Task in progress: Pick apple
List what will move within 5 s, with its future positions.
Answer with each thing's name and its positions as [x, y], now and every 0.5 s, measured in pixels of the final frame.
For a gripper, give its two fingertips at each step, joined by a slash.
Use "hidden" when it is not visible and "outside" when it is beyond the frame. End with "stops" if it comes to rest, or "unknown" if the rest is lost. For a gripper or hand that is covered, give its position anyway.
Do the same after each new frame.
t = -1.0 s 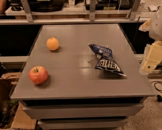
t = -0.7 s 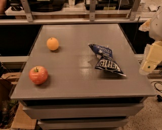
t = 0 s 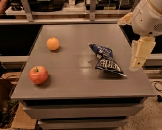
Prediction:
robot gripper: [118, 23]/[133, 70] [98, 23]/[121, 68] [87, 25]/[111, 69] [69, 30]/[97, 71] [52, 36]/[85, 73] [35, 43]/[72, 75] [27, 50]/[65, 78] [21, 57]/[60, 82] [16, 63]/[55, 85] [19, 65]/[52, 84] [22, 66]/[49, 81]

